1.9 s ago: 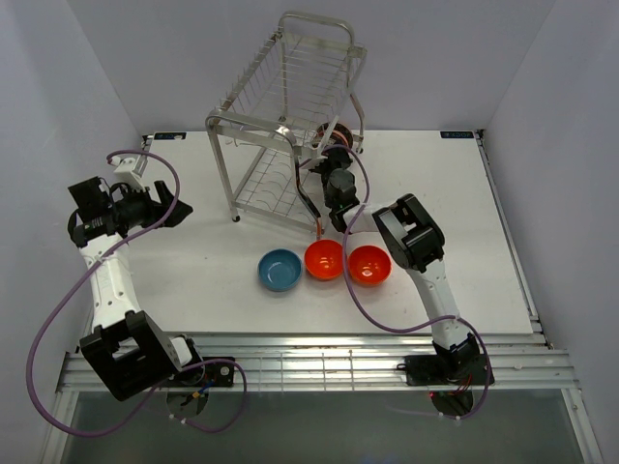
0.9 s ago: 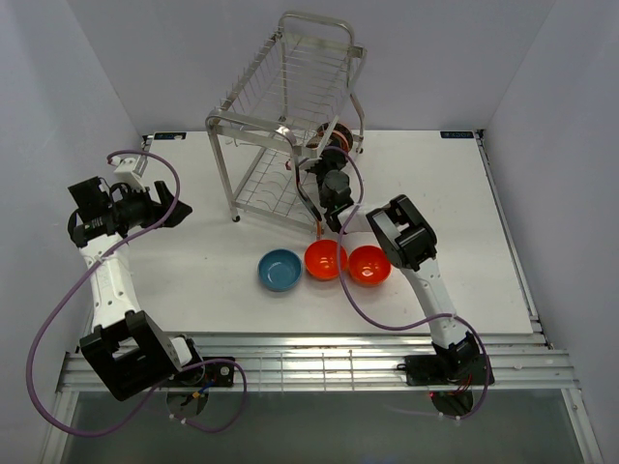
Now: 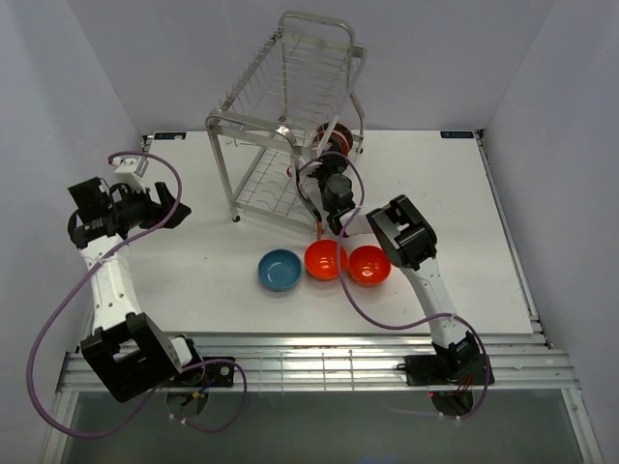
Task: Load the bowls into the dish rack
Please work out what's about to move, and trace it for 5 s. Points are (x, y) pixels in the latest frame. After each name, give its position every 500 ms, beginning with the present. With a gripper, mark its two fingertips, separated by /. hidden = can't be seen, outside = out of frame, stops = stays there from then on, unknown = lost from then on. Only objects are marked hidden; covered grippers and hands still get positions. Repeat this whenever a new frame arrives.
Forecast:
red-orange bowl: (369, 266) (369, 266) (369, 266) (369, 266) (369, 266) (369, 266) (369, 266) (370, 266) (373, 260) (372, 203) (359, 166)
robot's right gripper: (333, 144)/(334, 143) (329, 144)/(337, 136) (329, 144)/(346, 128) (334, 157)/(353, 138) (365, 172)/(387, 148) (383, 232)/(400, 208) (381, 249)/(398, 235) (380, 264)/(392, 253) (384, 260)/(384, 260) (390, 197)/(390, 196) (379, 151)/(379, 151)

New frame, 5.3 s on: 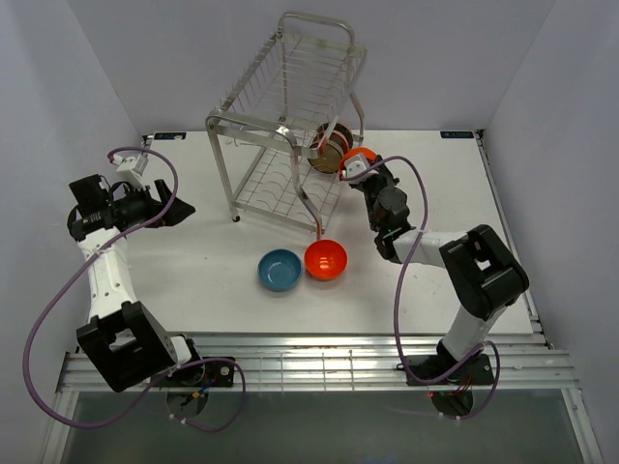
red-orange bowl: (358, 164) (349, 167) (341, 165) (334, 162) (328, 162) (327, 162) (327, 163) (328, 164) (326, 166) stops
robot's right gripper: (377, 156)/(377, 155) (364, 158)/(364, 158) (356, 156)/(356, 156) (348, 150)/(348, 150) (338, 147)/(339, 146) (340, 151)/(340, 151) (339, 153)/(340, 153) (341, 155)/(341, 155) (340, 158)/(340, 157) (338, 158)/(339, 158) (332, 161)/(338, 158)

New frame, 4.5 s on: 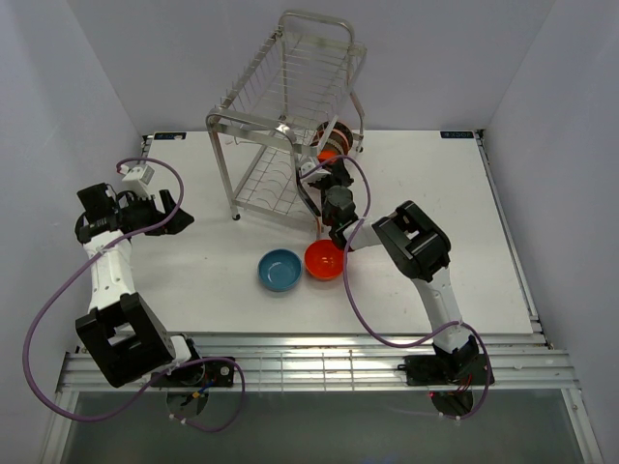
robot's right gripper: (338, 158)/(339, 158) (331, 162)/(338, 158) (331, 164)/(345, 156) (330, 166)/(355, 152) (344, 155)/(363, 149) (335, 157)/(354, 156) (340, 160)/(356, 160) (346, 164)/(350, 164) (346, 166)/(347, 166) (346, 163)/(346, 163) (346, 161)/(347, 161)

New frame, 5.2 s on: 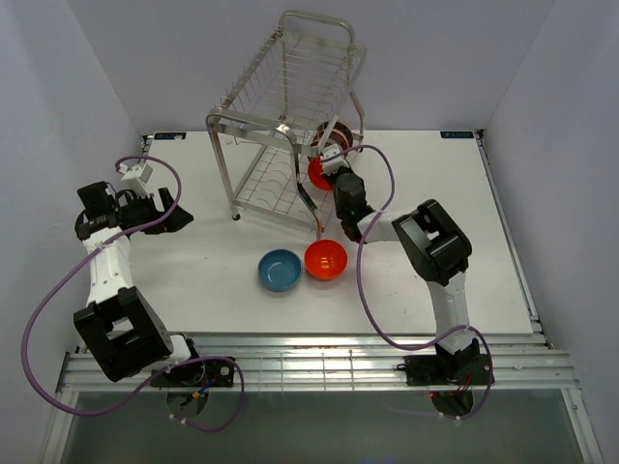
red-orange bowl: (325, 260) (325, 260) (325, 260) (325, 260) (325, 260) (325, 260) (325, 260) (325, 260) (326, 260) (329, 262) (336, 254)
robot's right gripper: (345, 162)/(345, 161) (342, 159)/(343, 159) (339, 156)/(339, 156) (339, 158)/(340, 158) (331, 172)/(340, 168) (327, 169)/(347, 160) (335, 184)/(362, 172) (346, 213)/(369, 201) (342, 255)/(358, 250) (343, 268)/(350, 266) (352, 256)/(353, 256)

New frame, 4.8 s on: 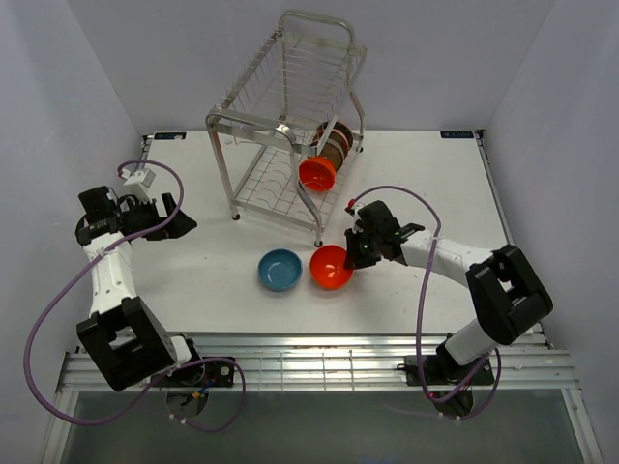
red-orange bowl: (331, 267) (346, 229) (339, 227) (346, 241) (355, 245) (359, 245) (364, 228) (361, 228) (368, 214) (363, 189) (338, 182)
robot's left gripper: (172, 223)/(195, 222) (172, 222)/(195, 222) (203, 213)/(224, 231) (298, 226)/(312, 250) (331, 223)/(349, 243) (351, 223)/(357, 229) (354, 214)/(354, 214) (351, 202)/(361, 209) (335, 156)/(364, 177) (144, 99)/(182, 88) (135, 192)/(155, 170)
robot's right gripper: (346, 265)/(347, 265) (369, 222)/(369, 222) (359, 216)/(360, 216) (358, 234)/(358, 234) (373, 239)/(373, 239) (377, 238)/(378, 238) (381, 215)/(384, 215) (380, 216)/(380, 216) (393, 205)/(394, 205) (382, 166)/(383, 166) (350, 172)/(350, 172)

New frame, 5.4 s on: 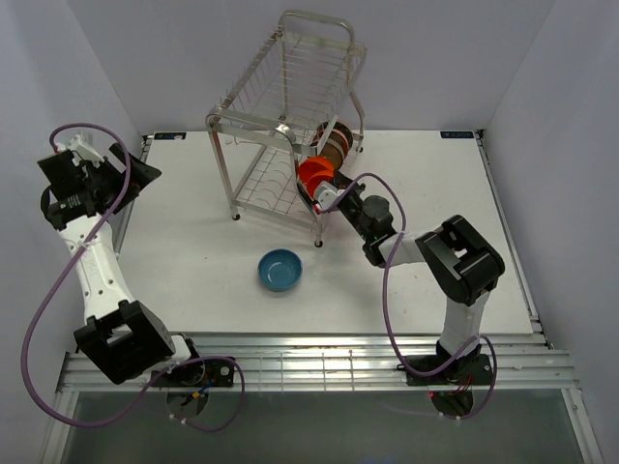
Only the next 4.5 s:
red-orange bowl: (323, 187) (320, 183) (317, 180) stops
robot's left gripper: (137, 191)/(158, 171) (150, 200)/(171, 185) (222, 228)/(235, 241) (268, 220)/(276, 228) (281, 191)/(288, 195) (289, 187)/(295, 189) (297, 181)/(303, 184) stops
robot's right gripper: (333, 171)/(333, 170) (324, 165)/(325, 165) (326, 164)/(326, 164) (327, 164)/(328, 163) (328, 161)/(328, 160) (328, 161)/(328, 160) (327, 160)/(327, 160) (327, 160)/(327, 160) (325, 161)/(330, 157) (325, 170)/(341, 156)

